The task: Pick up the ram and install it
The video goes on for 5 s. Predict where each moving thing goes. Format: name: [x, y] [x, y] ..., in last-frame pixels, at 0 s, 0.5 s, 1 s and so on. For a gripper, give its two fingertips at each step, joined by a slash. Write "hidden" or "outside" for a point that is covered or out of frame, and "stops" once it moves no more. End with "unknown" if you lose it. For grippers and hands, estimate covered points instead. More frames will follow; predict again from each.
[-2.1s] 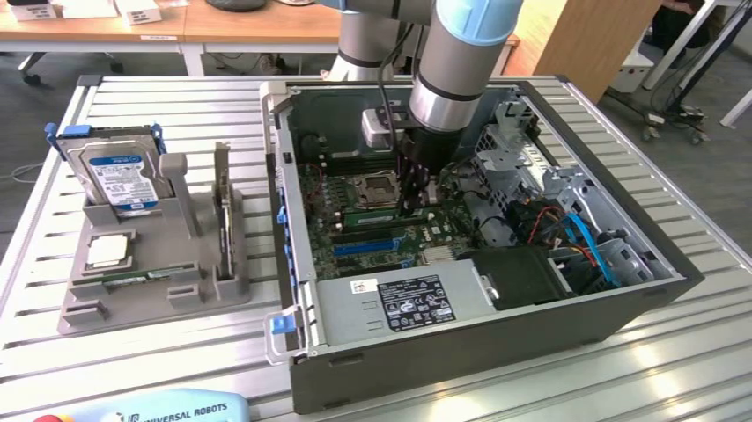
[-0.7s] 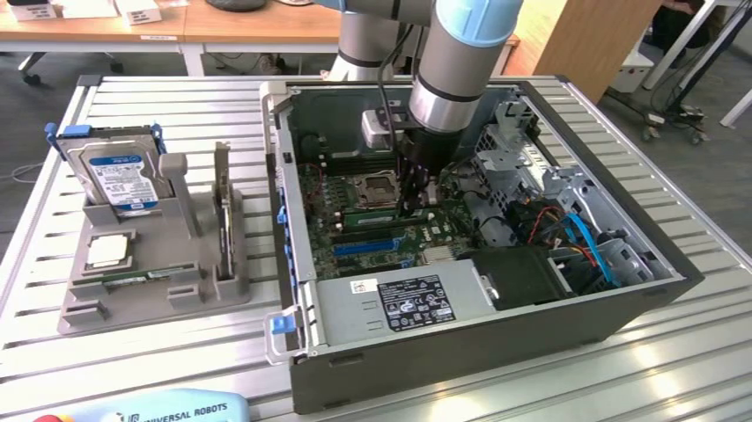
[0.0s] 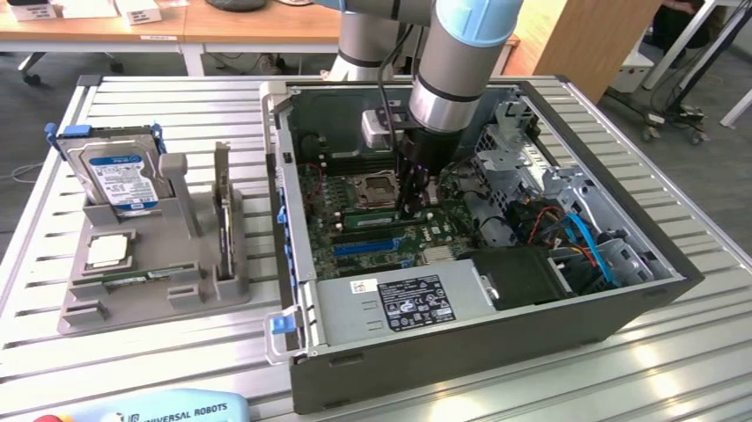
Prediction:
gripper: [402, 210]/[404, 216] [402, 209]/[405, 217] [402, 208]/[405, 216] [403, 205]/[406, 213] [404, 201]/[407, 209] [405, 198]/[408, 205] stops

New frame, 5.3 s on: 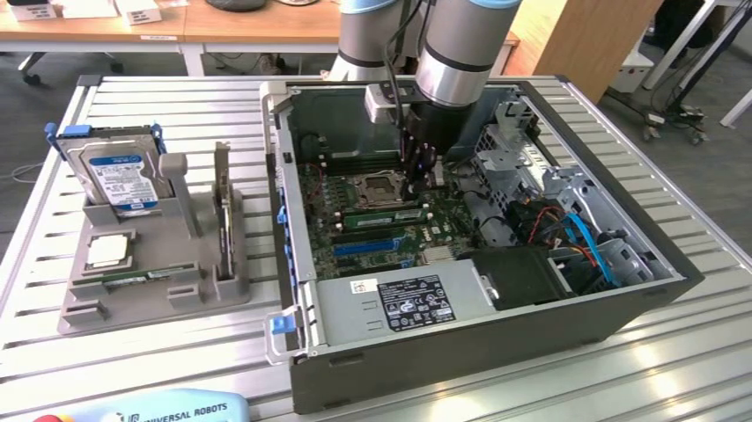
gripper: [408, 198]/[408, 198] [408, 198]/[408, 198] [408, 198]/[408, 198] [409, 198]/[409, 198] [413, 197]/[413, 197] [418, 197]/[418, 197] [422, 197]/[422, 197] [425, 196]/[425, 196] stops

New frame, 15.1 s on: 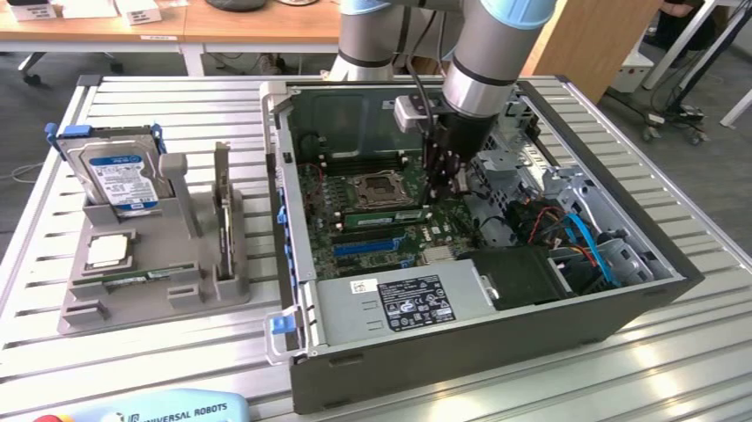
gripper: [429, 202]/[429, 202] [430, 200]/[430, 200] [429, 200]/[429, 200] [423, 201]/[423, 201] [416, 201]/[417, 202] [409, 202]/[409, 202] [400, 203]/[400, 203] [391, 204]/[391, 204] [383, 204]/[383, 204] [375, 205]/[375, 205] [371, 205]/[371, 205]

